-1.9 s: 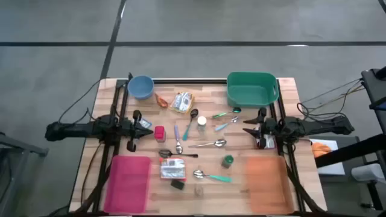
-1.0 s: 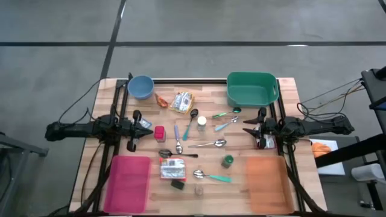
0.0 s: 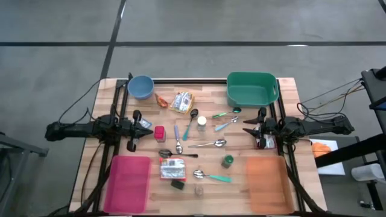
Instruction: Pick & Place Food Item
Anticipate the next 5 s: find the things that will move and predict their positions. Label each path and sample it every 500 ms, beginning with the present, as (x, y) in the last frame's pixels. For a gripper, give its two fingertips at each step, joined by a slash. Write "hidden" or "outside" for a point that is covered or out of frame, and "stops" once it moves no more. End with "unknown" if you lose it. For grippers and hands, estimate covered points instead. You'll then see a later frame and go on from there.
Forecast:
robot's right gripper: (243, 129)/(243, 123) (246, 134)/(245, 128) (245, 128)/(245, 121) (233, 121)/(234, 114) (241, 127)/(243, 121) (251, 135)/(255, 131) (253, 137)/(261, 132) (253, 136)/(263, 130) (253, 140)/(262, 134) (252, 141)/(261, 135) (255, 140)/(259, 137)

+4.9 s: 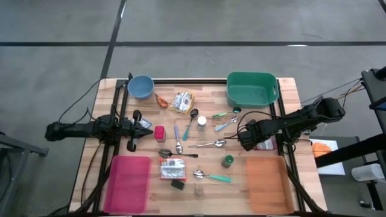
silver and pink food packet: (265, 139) (264, 138) (262, 134) (260, 126) (258, 105) (258, 91) (258, 84) (258, 88) (258, 92) (259, 96) (259, 96)
robot's right gripper: (254, 140)/(259, 137) (257, 139)/(257, 139) (258, 133)/(258, 133) (253, 117)/(253, 117) (253, 98)/(253, 98) (254, 83)/(254, 83) (255, 77)/(255, 77) (260, 83)/(260, 83) (257, 91)/(258, 91) (257, 94)/(257, 94) (257, 94)/(257, 94)

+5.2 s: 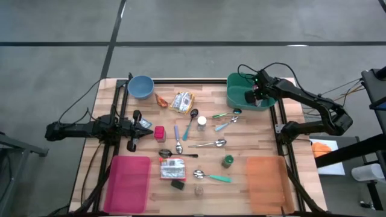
silver and pink food packet: (259, 96) (258, 96) (258, 96) (257, 96) (252, 96) (249, 96) stops
robot's right gripper: (257, 94)/(257, 94) (257, 94)/(257, 94) (255, 95)/(255, 95) (255, 94)/(258, 93) (251, 93)/(257, 91) (245, 91)/(250, 89) (233, 93)/(237, 90) (230, 107)/(233, 101) (233, 110)/(235, 104) stops

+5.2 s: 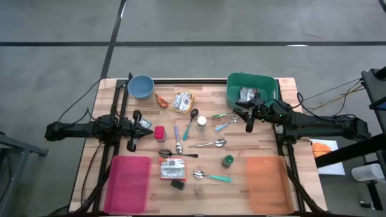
robot's left gripper: (153, 132)/(153, 133) (154, 121)/(154, 121) (158, 111)/(158, 111) (171, 103)/(174, 107) (177, 105)/(181, 111) (183, 110)/(184, 119) (185, 111)/(184, 119) (186, 111)/(184, 119) (185, 107)/(184, 115) stops

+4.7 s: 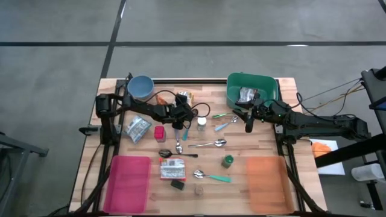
silver and yellow food packet: (183, 101) (182, 101) (182, 101) (182, 101) (182, 101) (183, 99) (193, 96) (208, 93) (218, 89) (231, 87) (239, 88)
robot's left gripper: (186, 106)/(185, 113) (185, 108)/(185, 111) (185, 110)/(185, 110) (185, 109)/(185, 109) (186, 108)/(186, 109) (187, 105)/(187, 105) (196, 101)/(196, 101) (206, 97)/(206, 97) (212, 92)/(212, 92) (229, 89)/(229, 89) (237, 86)/(237, 86)

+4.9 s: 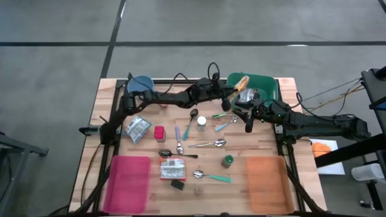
robot's left gripper: (237, 88)/(237, 88) (236, 86)/(236, 86) (235, 85)/(237, 88) (235, 84)/(238, 90) (233, 84)/(235, 91) (208, 89)/(210, 96) (167, 97)/(171, 103) (146, 106)/(152, 111) (145, 110)/(149, 115) (149, 116)/(153, 122) (151, 119)/(154, 125)

